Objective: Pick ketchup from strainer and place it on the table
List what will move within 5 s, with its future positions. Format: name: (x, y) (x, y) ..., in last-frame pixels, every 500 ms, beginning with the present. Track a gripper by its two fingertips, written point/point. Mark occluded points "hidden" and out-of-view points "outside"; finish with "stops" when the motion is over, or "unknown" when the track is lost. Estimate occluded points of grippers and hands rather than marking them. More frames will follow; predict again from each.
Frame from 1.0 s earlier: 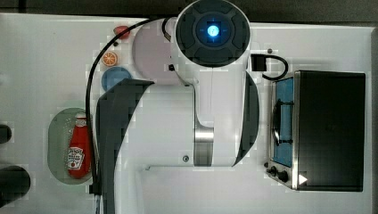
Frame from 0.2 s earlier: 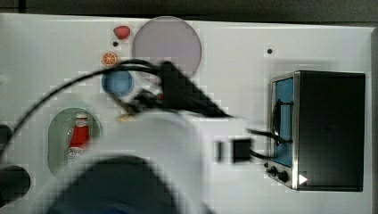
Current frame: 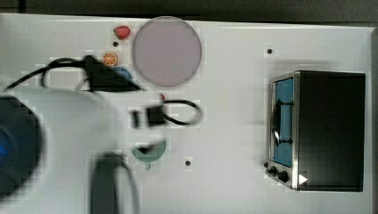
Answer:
red ketchup bottle: hidden (80, 148) (80, 148) (81, 148) (82, 148) (79, 147) (70, 148) (78, 137) (92, 123) (106, 109) (167, 103)
gripper: (146, 131)/(108, 106) (75, 143)/(40, 136) (58, 150)/(25, 149) (76, 141)/(47, 142) (88, 148)/(63, 148) (87, 147)/(65, 145) (75, 151)/(58, 148) (44, 160)/(23, 156) (46, 135)/(22, 131) (113, 105)/(90, 98) (184, 97)/(162, 91)

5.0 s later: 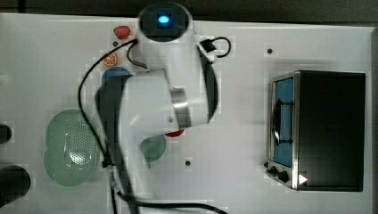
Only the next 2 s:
red ketchup bottle: (172, 102) hidden hidden hidden (197, 116)
gripper: (187, 98)/(165, 92) (206, 108)/(186, 103) (207, 125)/(188, 120) (212, 124)/(187, 117) (231, 99)/(201, 85)

